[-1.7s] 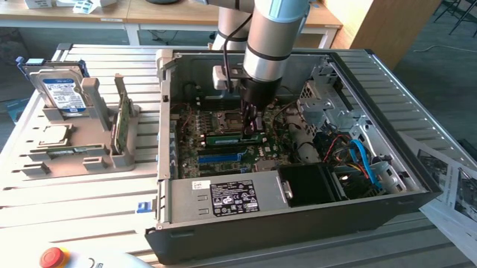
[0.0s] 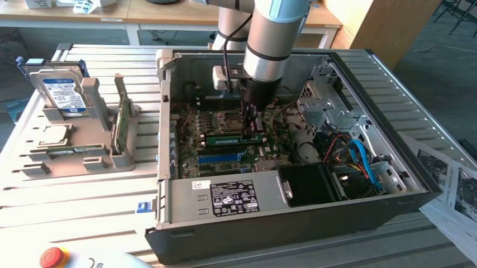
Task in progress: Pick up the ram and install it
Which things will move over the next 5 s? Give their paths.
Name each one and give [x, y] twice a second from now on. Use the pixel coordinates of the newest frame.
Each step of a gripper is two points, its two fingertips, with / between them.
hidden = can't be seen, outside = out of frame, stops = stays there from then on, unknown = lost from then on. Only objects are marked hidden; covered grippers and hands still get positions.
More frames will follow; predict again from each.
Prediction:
gripper: [244, 137]/[245, 139] [244, 137]/[245, 140] [244, 137]/[245, 140] [244, 137]/[245, 140] [244, 136]/[245, 140] [244, 135]/[245, 142] [244, 135]/[245, 142] [244, 134]/[246, 142] [244, 132]/[246, 140] [245, 129]/[247, 136] [246, 125]/[248, 132]

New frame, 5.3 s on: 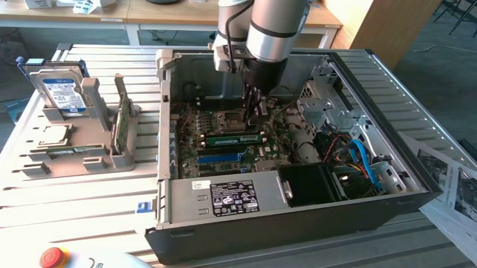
gripper: [246, 123]/[248, 130] [247, 120]/[249, 127] [248, 116]/[250, 123] [249, 112]/[251, 120] [249, 109]/[252, 116] [250, 106]/[252, 113] [250, 105]/[253, 112] stops

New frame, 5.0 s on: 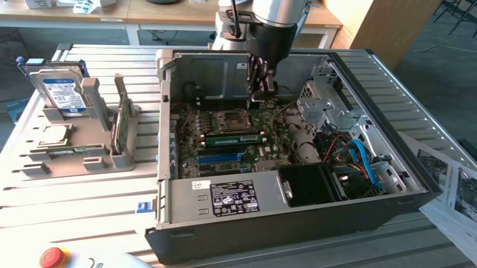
gripper: [251, 108]/[251, 109] [251, 108]/[251, 109] [251, 108]/[251, 109] [252, 108]/[252, 109] [255, 108]/[255, 108] [258, 108]/[258, 108] [261, 108]/[261, 108] [264, 108]/[264, 108] [266, 108]/[266, 108] [269, 108]/[269, 108] [271, 108]/[271, 108]

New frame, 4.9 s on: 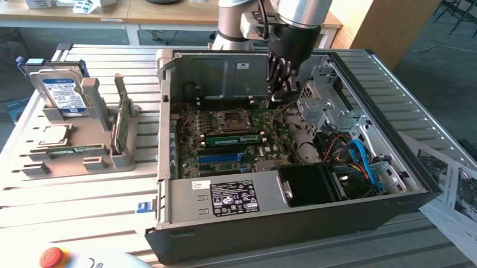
gripper: [271, 108]/[271, 108] [271, 108]/[271, 108] [271, 108]/[271, 108] [271, 110]/[271, 110] [270, 111]/[271, 111] [270, 112]/[270, 113] [270, 114]/[270, 114] [269, 116]/[269, 116] [269, 117]/[269, 118] stops

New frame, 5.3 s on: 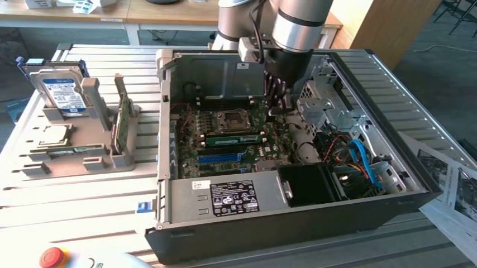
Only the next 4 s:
gripper: [268, 121]/[268, 122] [267, 123]/[267, 123] [267, 124]/[267, 124] [266, 126]/[267, 126] [266, 127]/[266, 127] [266, 128]/[266, 128] [265, 130]/[265, 130] [265, 131]/[265, 131] [264, 134]/[264, 135]

